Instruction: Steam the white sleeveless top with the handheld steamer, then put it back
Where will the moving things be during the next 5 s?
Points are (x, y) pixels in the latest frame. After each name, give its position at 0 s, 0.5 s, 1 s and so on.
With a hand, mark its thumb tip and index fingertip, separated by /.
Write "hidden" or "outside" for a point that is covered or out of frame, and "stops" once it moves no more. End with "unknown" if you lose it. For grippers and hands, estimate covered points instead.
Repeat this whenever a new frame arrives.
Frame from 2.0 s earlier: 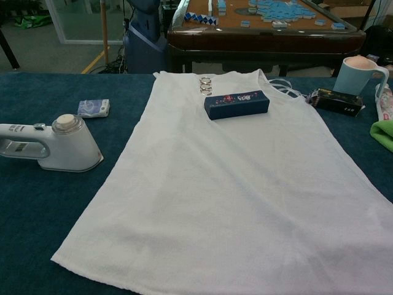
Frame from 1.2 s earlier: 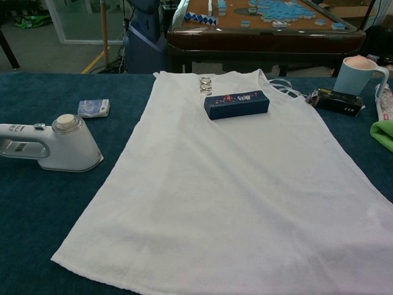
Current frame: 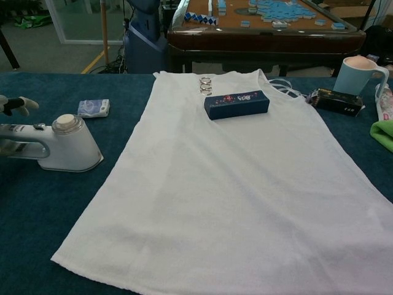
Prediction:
white handheld steamer: (52, 144) (52, 144) (53, 143) (55, 143) (56, 143) (56, 139) (63, 123) (86, 104) (119, 115) (139, 136) (149, 140)
left robot hand: (5, 151)/(37, 107) (27, 148)/(46, 116) (34, 145)/(50, 123) (42, 149)/(54, 127) (43, 148)/(55, 128) (45, 142)/(56, 123) (53, 126)/(62, 107) (76, 110)/(84, 88) (108, 118)/(117, 96) (127, 137)/(136, 117) (139, 142)/(146, 121)
right robot hand: outside outside outside outside outside outside outside (388, 162)/(373, 107) (358, 218)/(309, 170) (364, 245)/(313, 190) (369, 264)/(314, 197)

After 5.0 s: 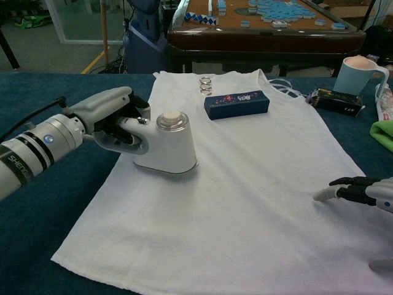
white handheld steamer: (150, 140) (158, 136) (157, 141) (156, 152) (154, 155) (158, 164) (153, 156) (155, 156) (168, 164) (161, 151) (152, 142)
left robot hand: (139, 142)/(146, 122) (148, 139)/(154, 120) (145, 144)/(152, 124) (144, 152)/(151, 134) (144, 155)/(151, 136) (146, 163)/(154, 142) (142, 153)/(150, 133) (146, 153)/(153, 133) (157, 162)/(166, 140) (152, 148)/(158, 129) (142, 141)/(149, 122)
right robot hand: (370, 265)/(314, 197) (360, 256)/(313, 191) (356, 258)/(311, 195) (362, 264)/(313, 197) (364, 265)/(314, 197) (367, 267)/(315, 199) (367, 267)/(316, 198) (363, 265)/(313, 197) (363, 266)/(312, 197) (362, 265)/(312, 197) (360, 264)/(309, 197)

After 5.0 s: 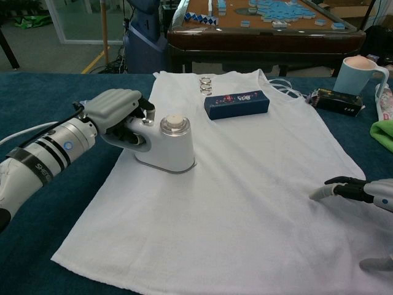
white handheld steamer: (152, 142) (173, 163) (171, 163) (144, 140) (166, 154) (179, 168) (142, 153) (103, 135) (61, 130) (50, 142) (54, 149)
left robot hand: (142, 141)/(149, 122) (161, 160)/(170, 139) (159, 160)/(168, 139) (133, 138)/(141, 119) (155, 151)/(163, 130) (166, 162)/(176, 141) (131, 151)/(140, 130) (91, 136)/(100, 115) (47, 134)/(56, 111) (37, 144)/(47, 122) (42, 152)/(59, 113)
right robot hand: (360, 264)/(309, 197) (363, 268)/(311, 199) (363, 268)/(312, 199) (360, 266)/(309, 199) (362, 268)/(311, 199) (364, 269)/(313, 200) (361, 268)/(309, 200) (361, 262)/(310, 192) (357, 228)/(311, 154) (386, 118)/(355, 49) outside

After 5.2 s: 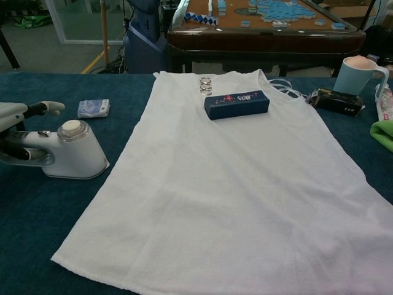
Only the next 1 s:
robot's left hand: (57, 131) (24, 109) outside

